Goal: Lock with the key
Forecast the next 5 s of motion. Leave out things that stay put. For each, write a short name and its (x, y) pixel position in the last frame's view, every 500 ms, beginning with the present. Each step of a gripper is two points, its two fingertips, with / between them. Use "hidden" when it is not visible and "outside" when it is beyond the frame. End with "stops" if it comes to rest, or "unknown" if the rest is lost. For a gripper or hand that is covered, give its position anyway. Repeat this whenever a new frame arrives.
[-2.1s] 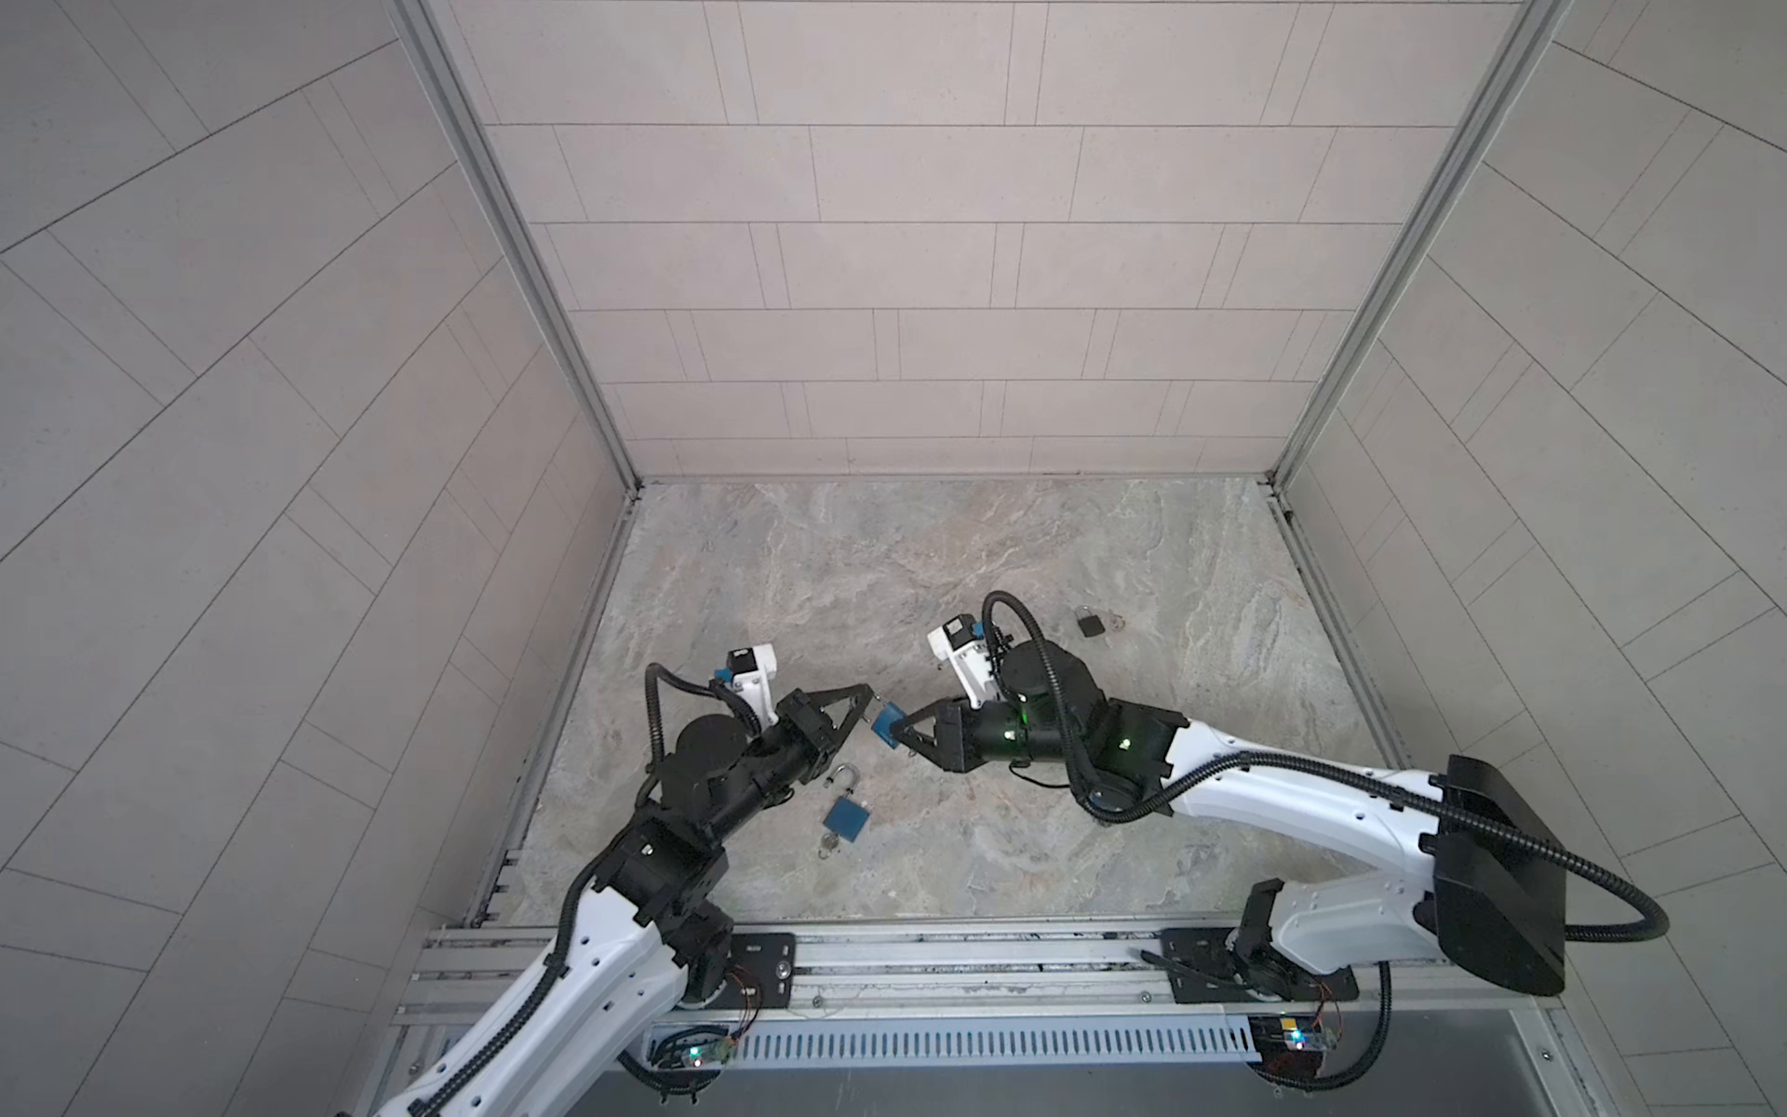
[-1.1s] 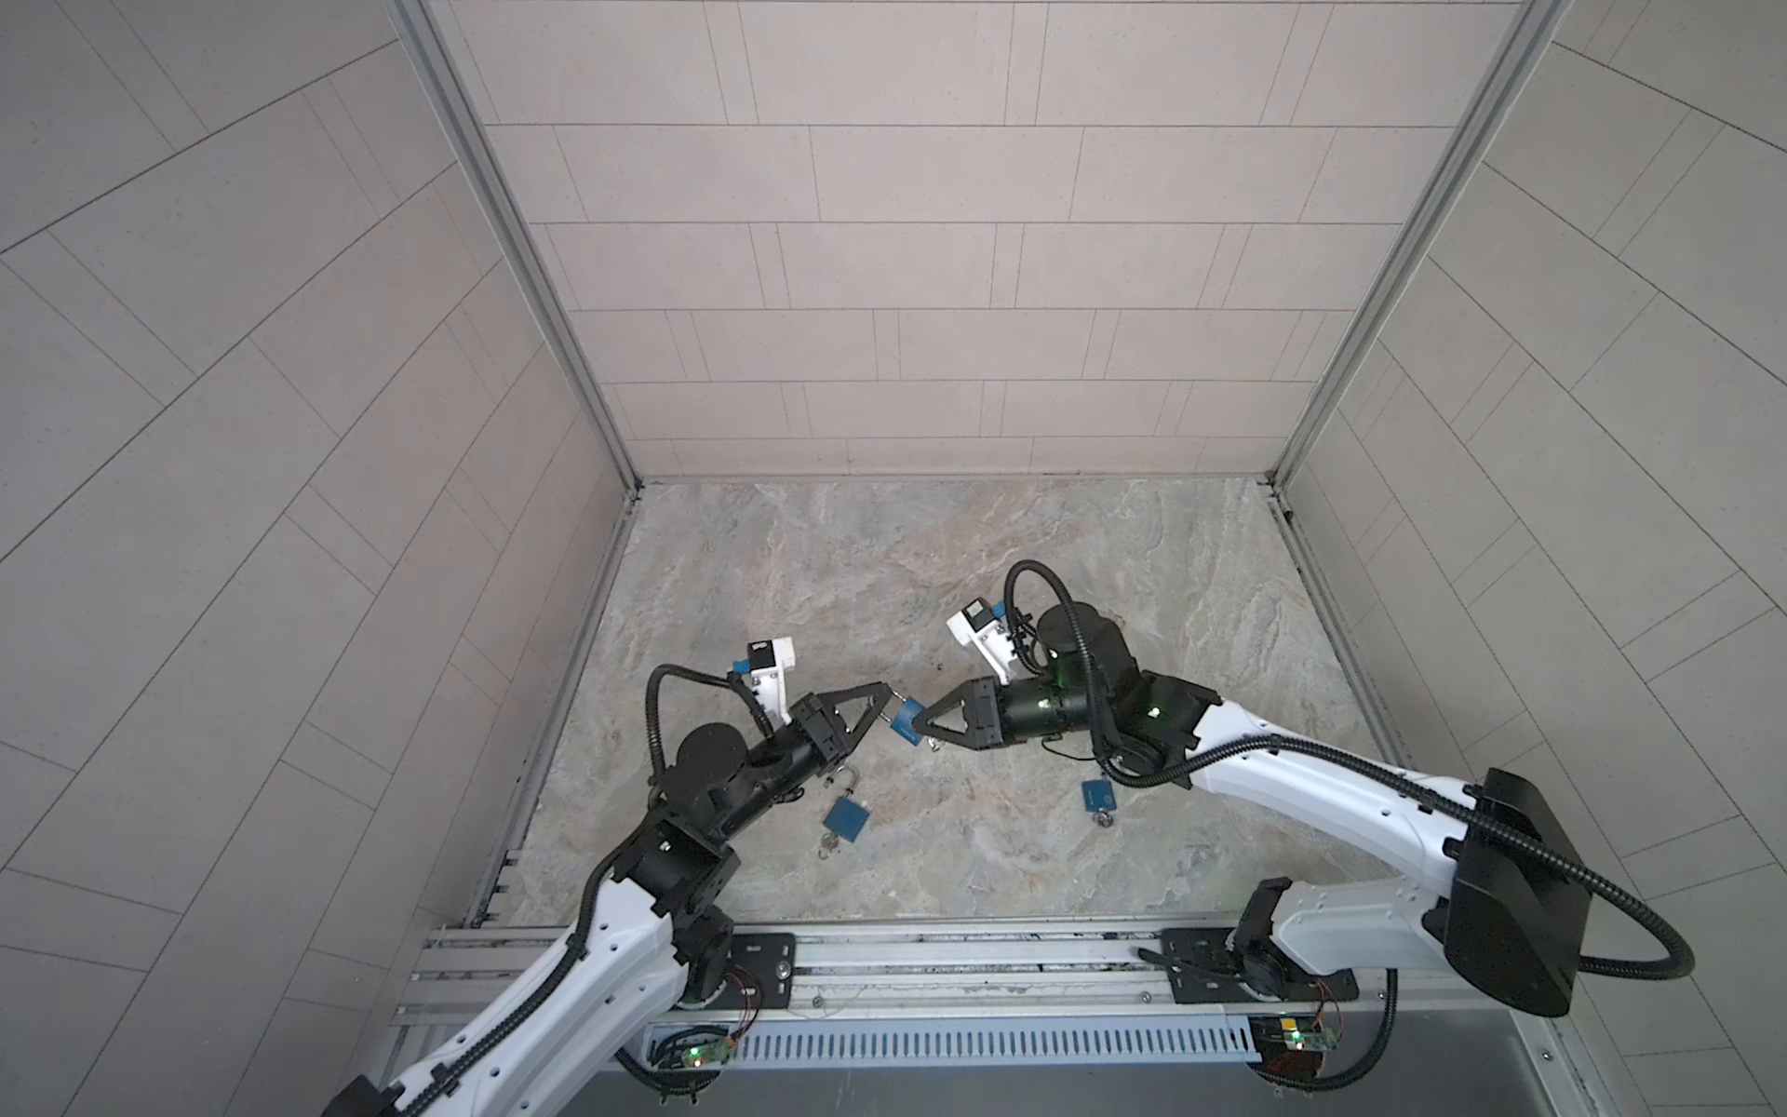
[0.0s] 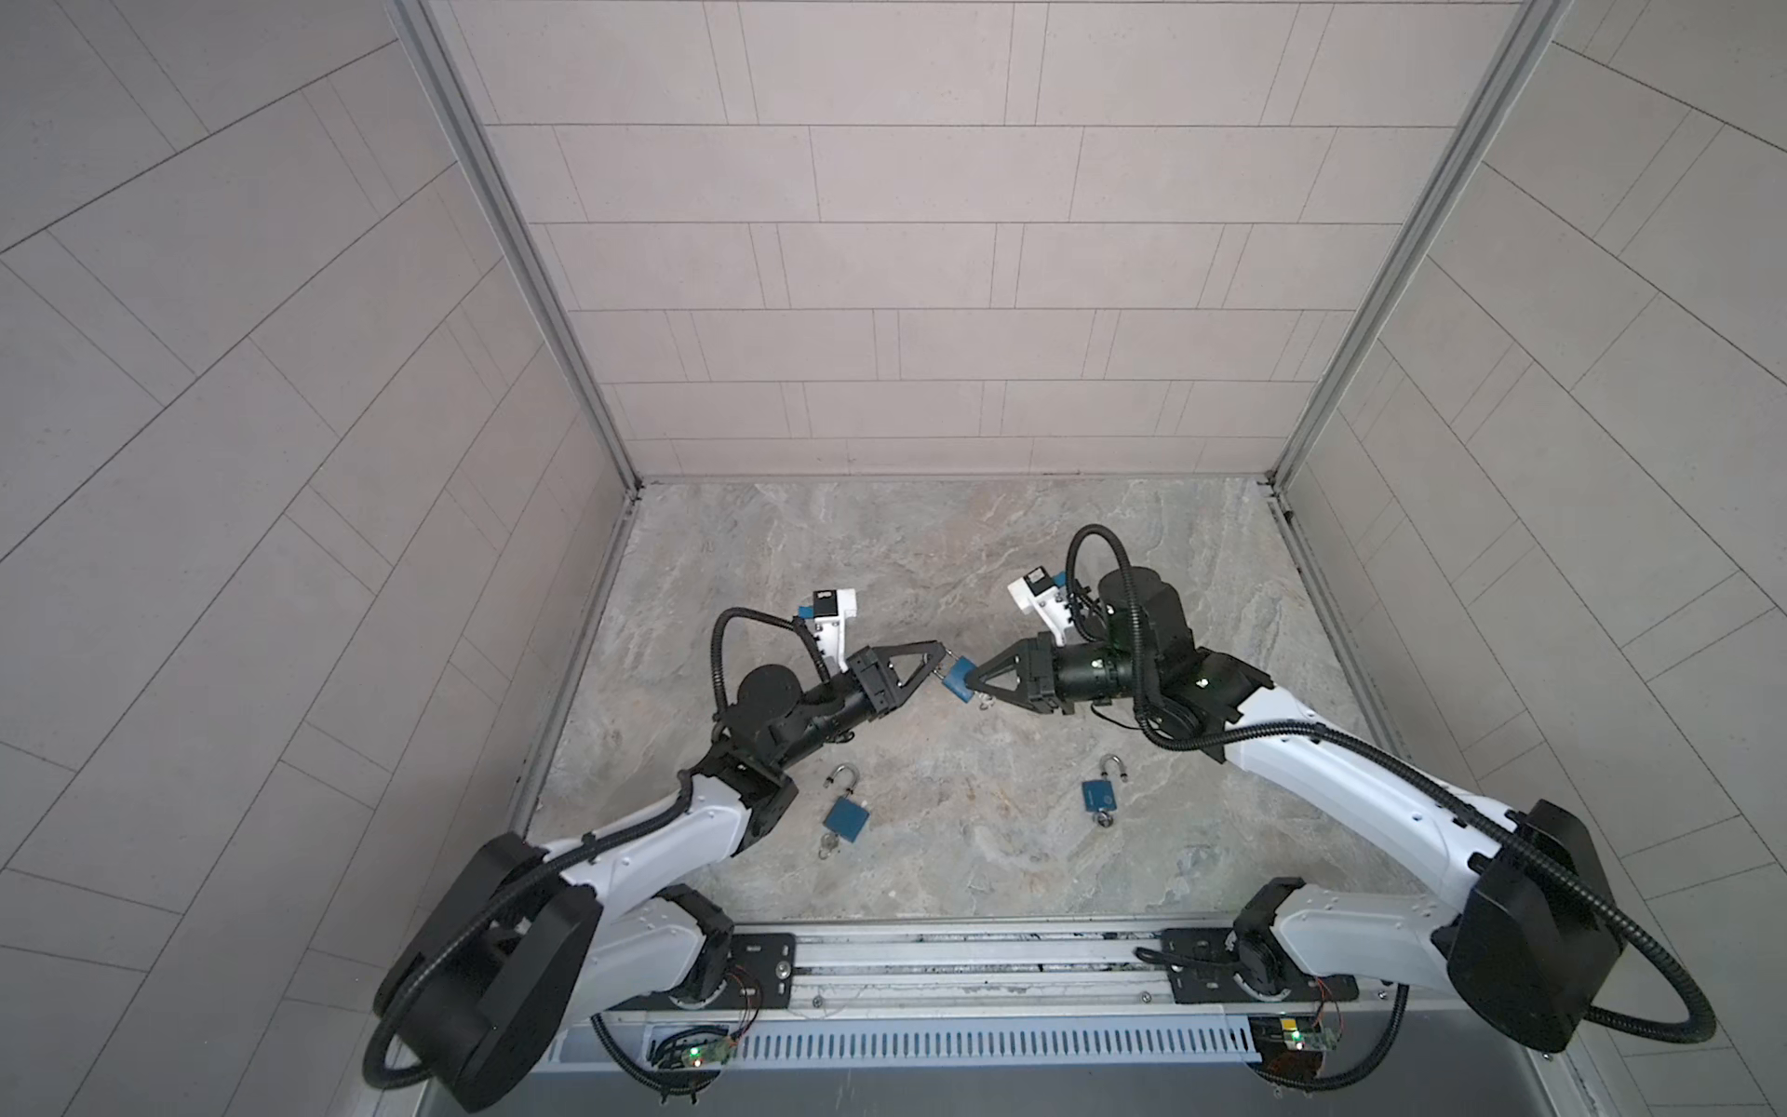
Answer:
blue padlock: (958, 676) (1026, 681) (1072, 686) (1083, 687) (1088, 675) (1093, 674) (1097, 675) (1100, 668) (1094, 658) stops
small silver key: (980, 701) (1045, 706) (1089, 713) (1100, 713) (1105, 701) (1110, 698) (1116, 698) (1120, 691) (1113, 681) stops
left gripper: (941, 645)/(944, 653) (1011, 649)/(1014, 657) (1059, 653)/(1062, 661) (1072, 654)/(1075, 662) (1077, 647)/(1080, 655) (1063, 645)/(1066, 653) (1044, 645)/(1047, 653) (1022, 656)/(1023, 665) (1039, 663)/(1040, 672) (1061, 657)/(1063, 665) (1075, 638)/(1075, 646)
right gripper: (966, 676)/(969, 684) (1034, 683)/(1037, 691) (1081, 689)/(1083, 698) (1089, 688)/(1092, 696) (1091, 675)/(1094, 684) (1096, 673)/(1099, 681) (1102, 673)/(1105, 681) (1108, 667)/(1110, 676) (1102, 658)/(1105, 667) stops

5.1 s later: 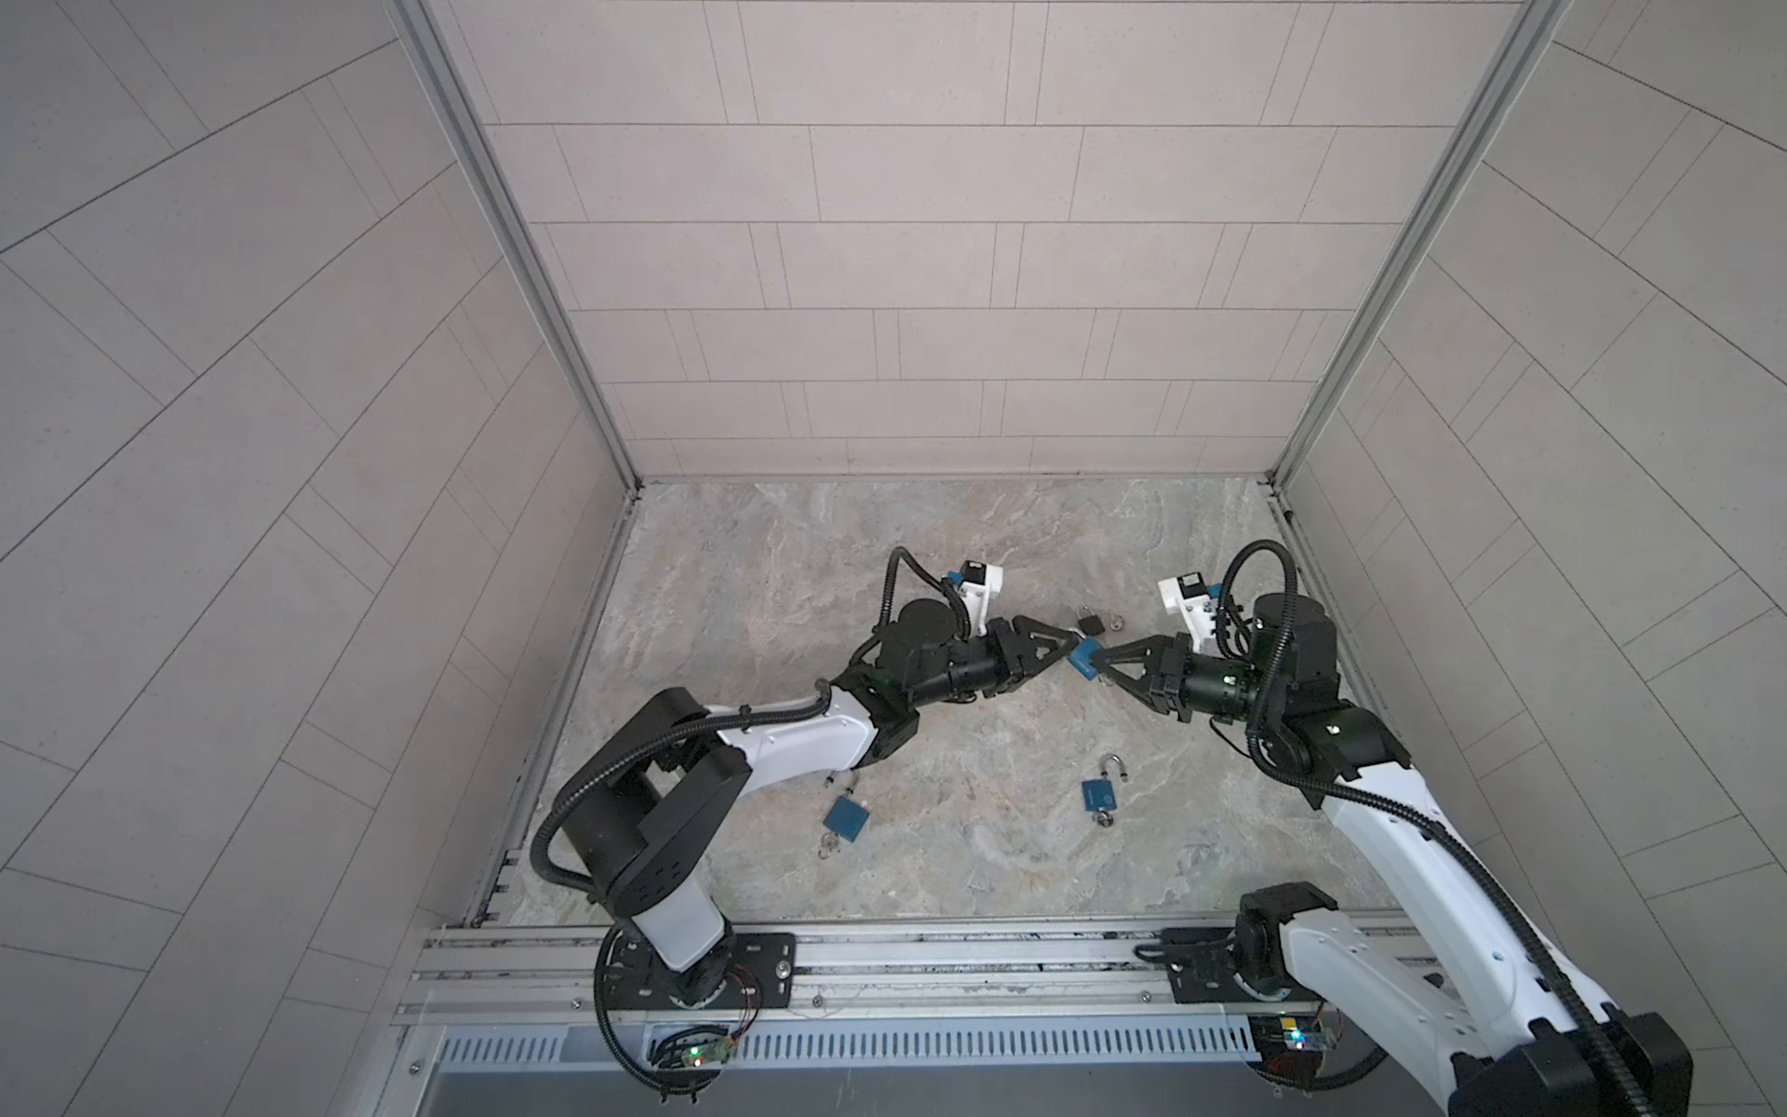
blue padlock: (1086, 653) (1086, 653) (1083, 653) (1072, 653) (1067, 648) (1066, 649) (1064, 648) (1066, 639) (1061, 637) (1045, 637) (1029, 631)
left gripper: (1078, 634)/(1078, 642) (1081, 631)/(1081, 637) (1077, 631)/(1077, 639) (1066, 625)/(1069, 634) (1056, 622)/(1058, 631) (1057, 621)/(1058, 629) (1055, 621)/(1058, 629) (1055, 614)/(1055, 622) (1049, 614)/(1051, 620) (1029, 614)/(1032, 622) (1019, 608)/(1018, 617)

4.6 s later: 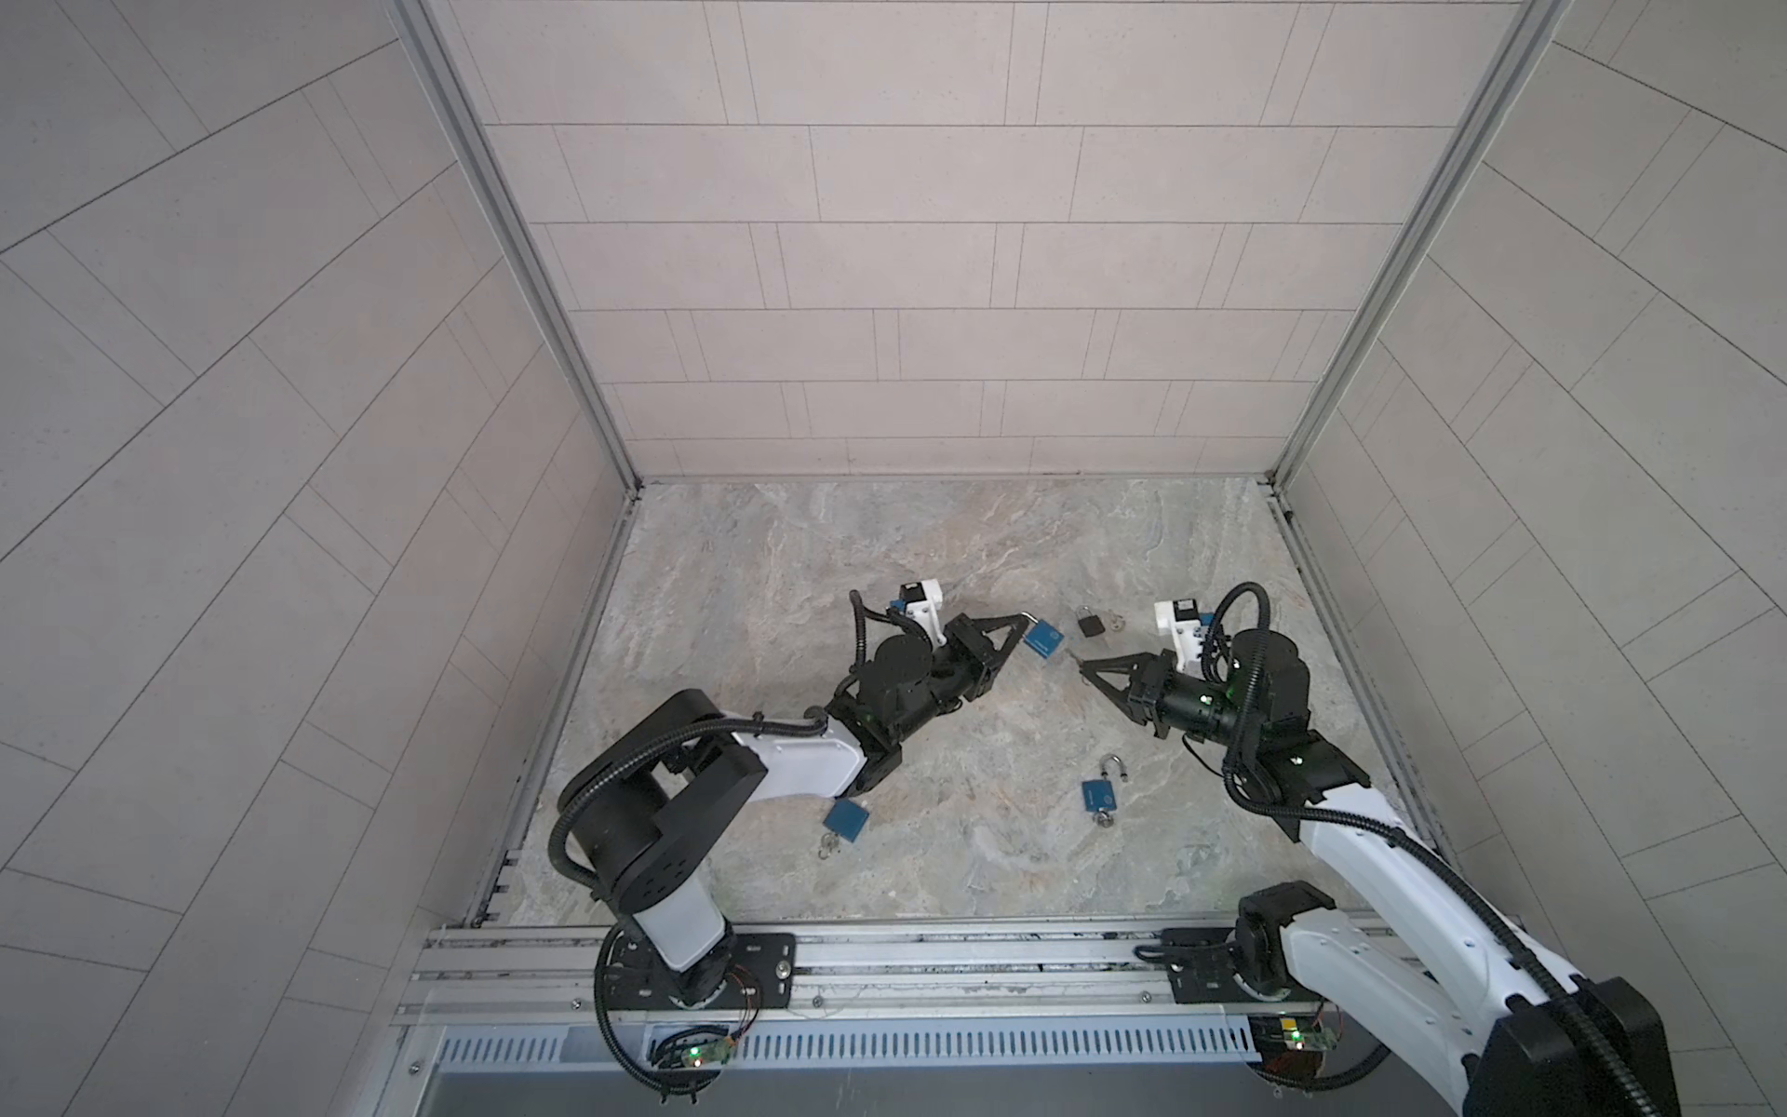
small silver key: (1075, 659) (1093, 654) (1110, 649) (1107, 646) (1081, 654) (1066, 663) (1071, 668) (1081, 673) hidden hidden hidden
left gripper: (1025, 614)/(1028, 623) (1017, 607)/(1016, 615) (1010, 599)/(1005, 607) (1012, 622)/(1005, 631) (1022, 617)/(1014, 626) (1023, 619)/(1014, 625) (1019, 616)/(1006, 622) (1016, 612)/(997, 617) (953, 643)/(937, 651) (890, 675)/(878, 684) (826, 707)/(818, 718)
right gripper: (1078, 662)/(1081, 667) (1096, 657)/(1098, 664) (1113, 652)/(1116, 660) (1110, 648)/(1113, 657) (1084, 657)/(1087, 663) (1069, 663)/(1072, 671) (1074, 668)/(1077, 677) (1083, 673)/(1086, 681) (1071, 666)/(1073, 676) (1059, 660)/(1060, 670) (1047, 653)/(1047, 665)

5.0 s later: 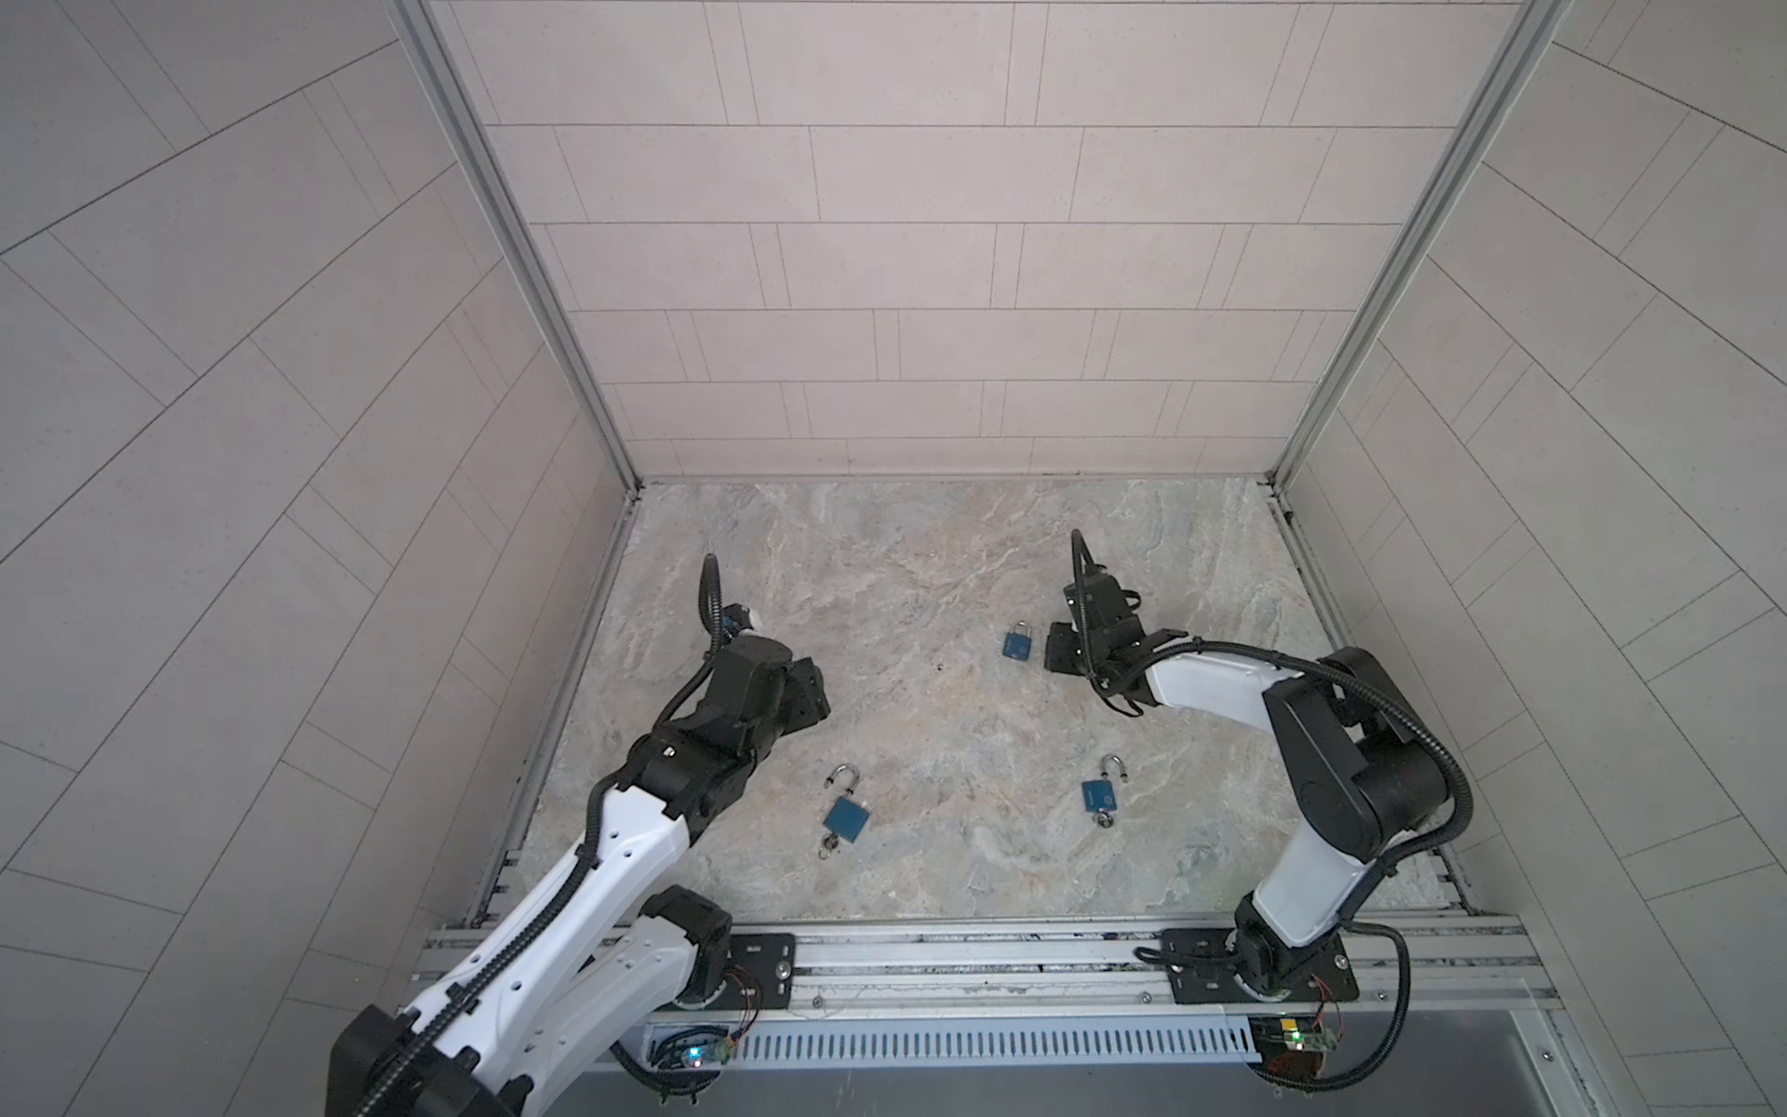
left gripper: (826, 707)/(818, 718) (824, 708)/(814, 720) (821, 709)/(810, 723) (814, 711)/(800, 727) (811, 719)/(797, 733) (827, 743)/(813, 757) (851, 783)/(828, 794) (883, 837)/(837, 843) (898, 831)/(825, 834) (914, 828)/(811, 822) (906, 835)/(827, 838)
right gripper: (1047, 653)/(1047, 665) (1036, 653)/(1036, 665) (1024, 653)/(1024, 665) (1017, 649)/(1019, 667) (1016, 626)/(1014, 664) (1083, 681)/(1078, 726) (1128, 739)/(1126, 787) (1128, 768)/(1134, 818) stops

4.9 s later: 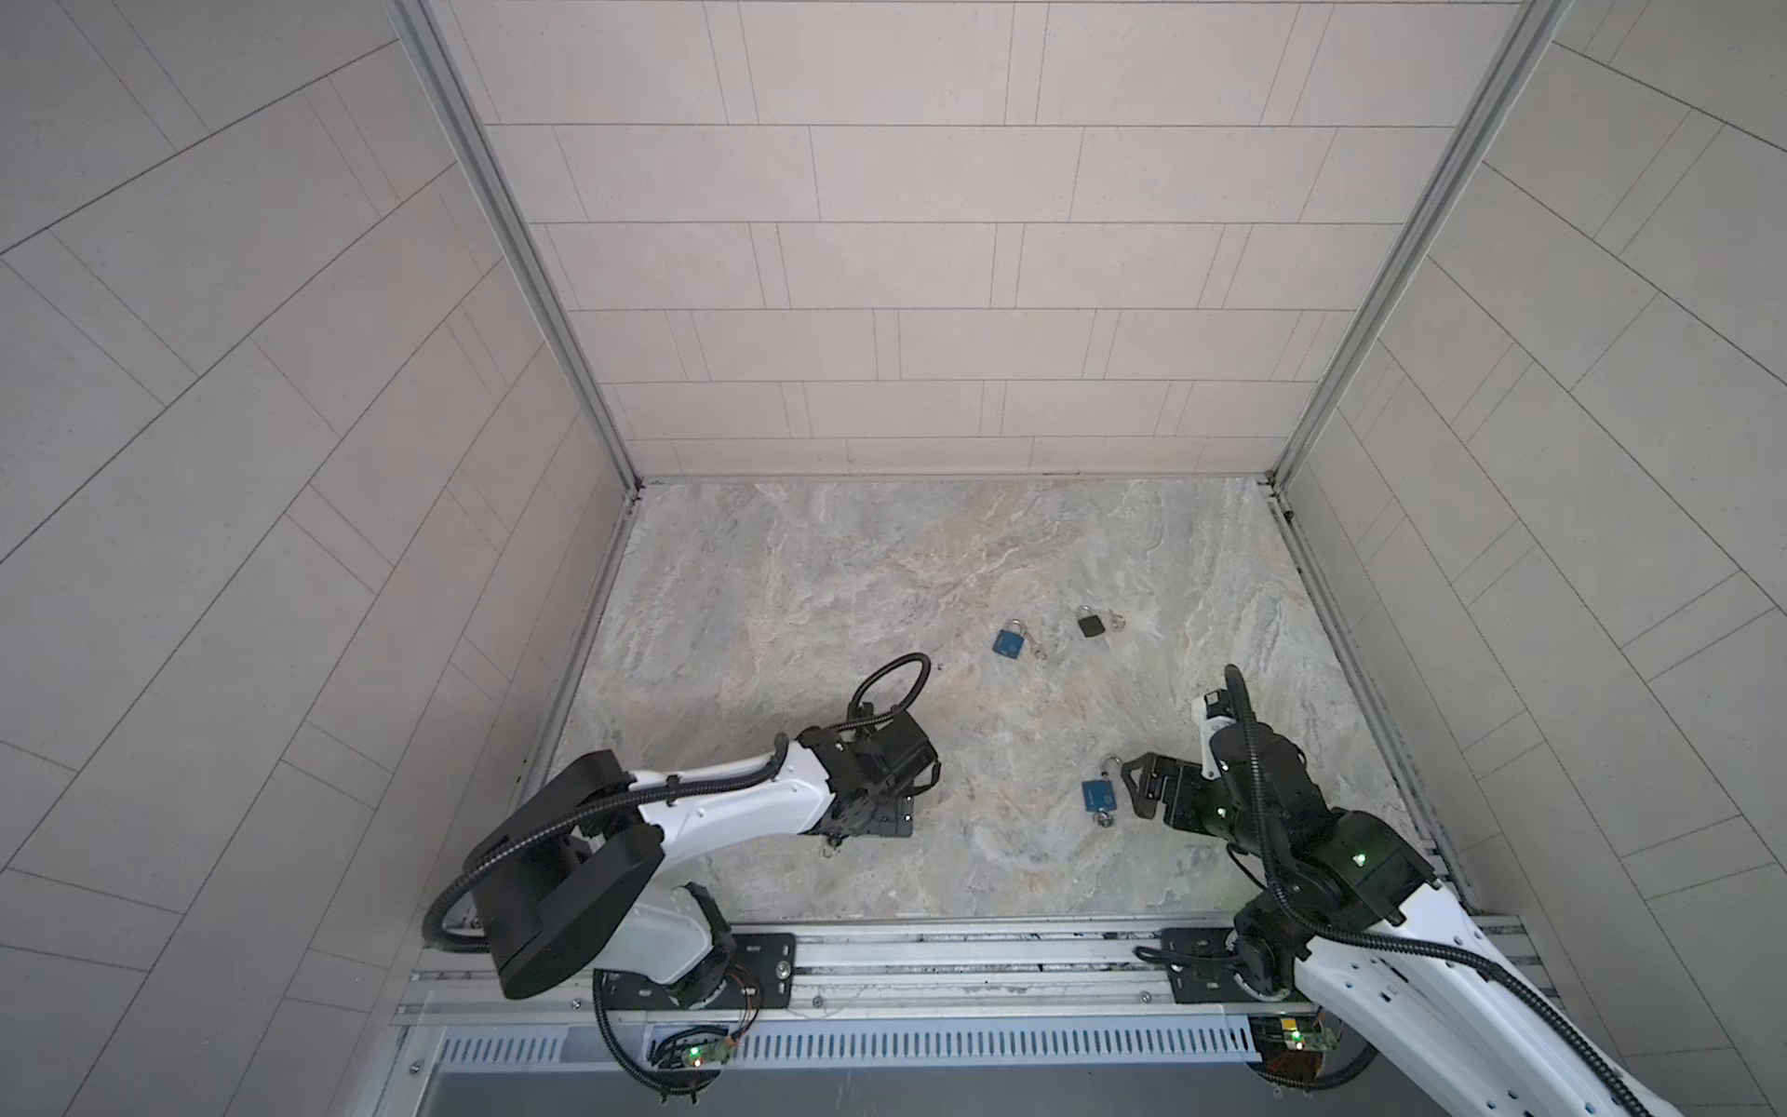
blue padlock: hidden hidden hidden (856, 801) (874, 775) (892, 748) (870, 709) (857, 703) (853, 706) stops
left gripper: (907, 835)/(826, 838) (898, 835)/(829, 840) (881, 831)/(834, 834) (880, 818)/(837, 817) (895, 790)/(856, 789) (911, 759)/(873, 763) (890, 717)/(853, 728) (876, 709)/(840, 723) (870, 707)/(838, 723) stops
right gripper: (1122, 762)/(1136, 815) (1122, 762)/(1136, 815) (1118, 768)/(1131, 819) (1093, 766)/(1113, 814) (1059, 758)/(1086, 808) (1036, 766)/(1066, 814) (946, 737)/(977, 793) (864, 728)/(894, 784) (848, 725)/(875, 776) (843, 723)/(865, 767) (843, 721)/(861, 760)

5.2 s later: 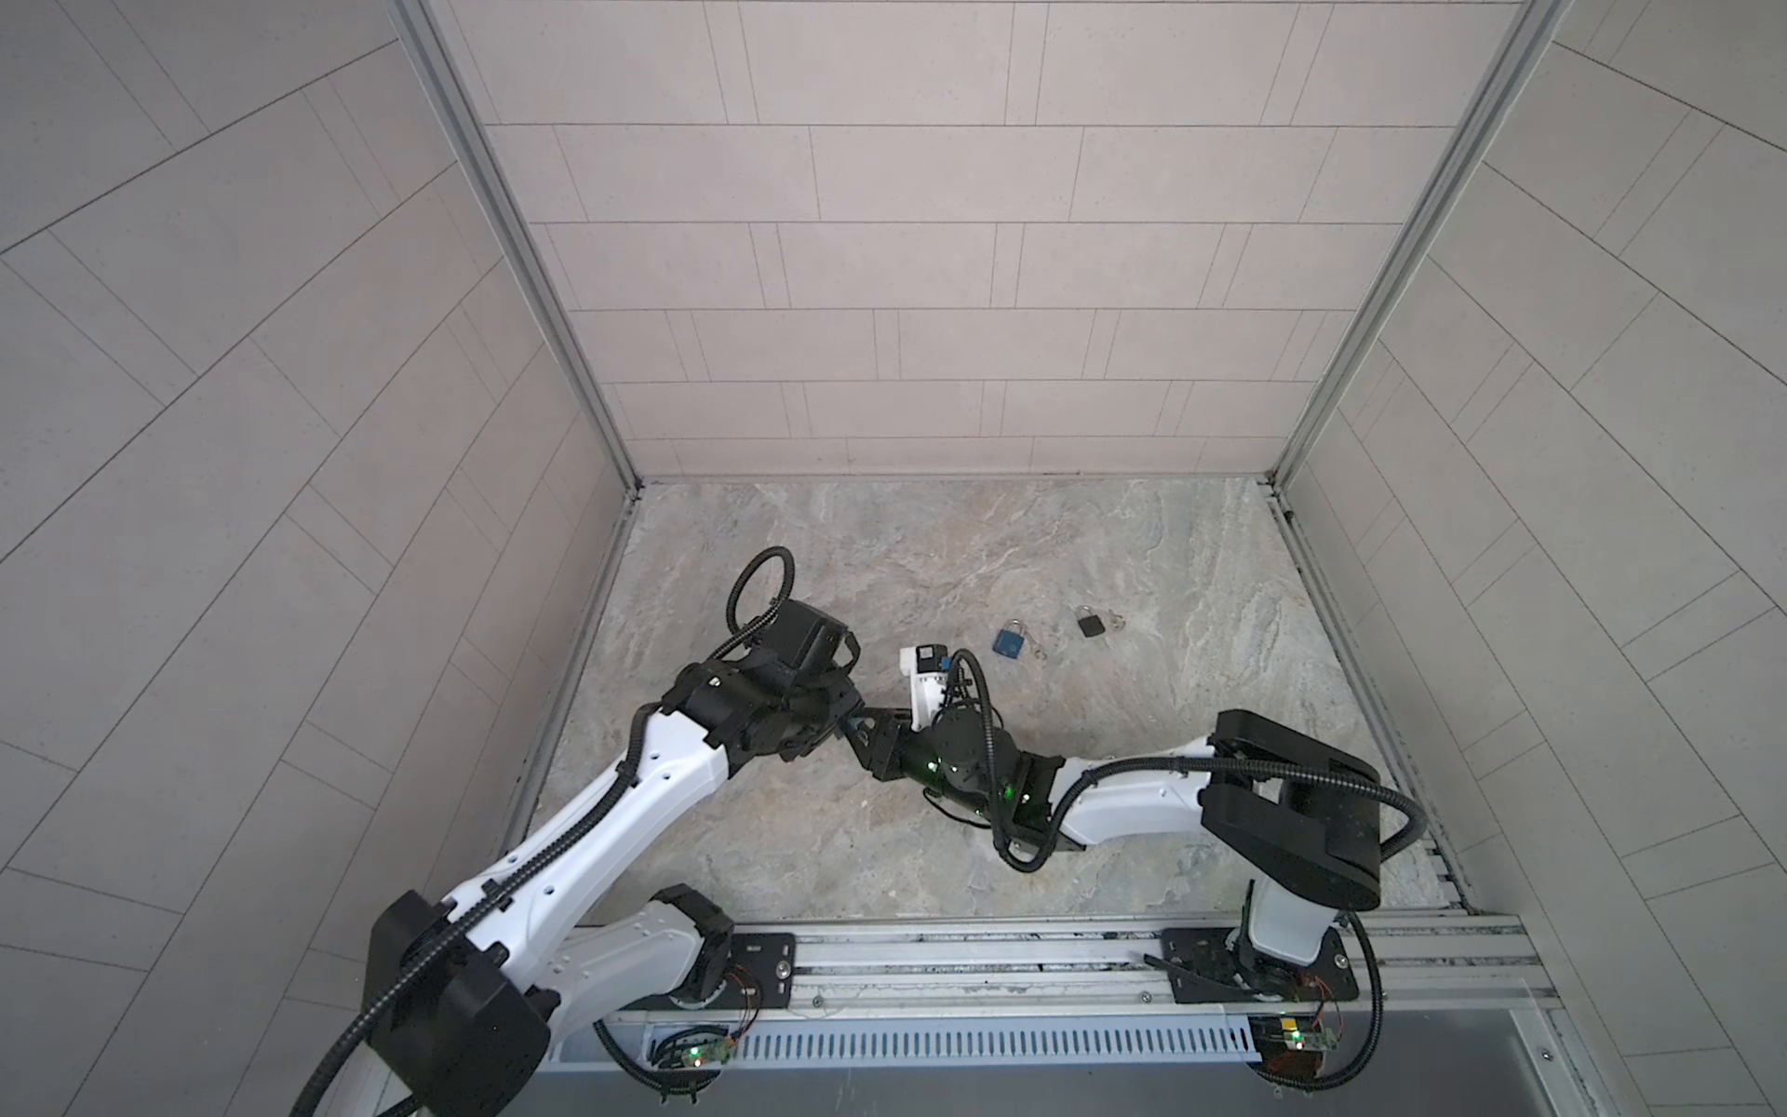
blue padlock: (849, 718) (846, 720) (849, 719) (899, 705) (955, 723) (926, 723) (896, 723) (877, 729) (867, 734) stops
left gripper: (857, 707)/(832, 729) (854, 706)/(829, 729) (849, 703)/(824, 728) (813, 730)/(798, 749) (813, 734)/(807, 765) (834, 710)/(822, 755) (856, 686)/(837, 745) (860, 672)/(842, 738) (858, 674)/(844, 728) (851, 685)/(845, 720) (843, 698)/(840, 719)
right gripper: (843, 720)/(860, 757) (843, 720)/(857, 745) (849, 713)/(855, 730) (900, 699)/(905, 715) (958, 718)/(961, 732) (928, 716)/(931, 730) (899, 715)/(902, 729) (880, 721)/(883, 735) stops

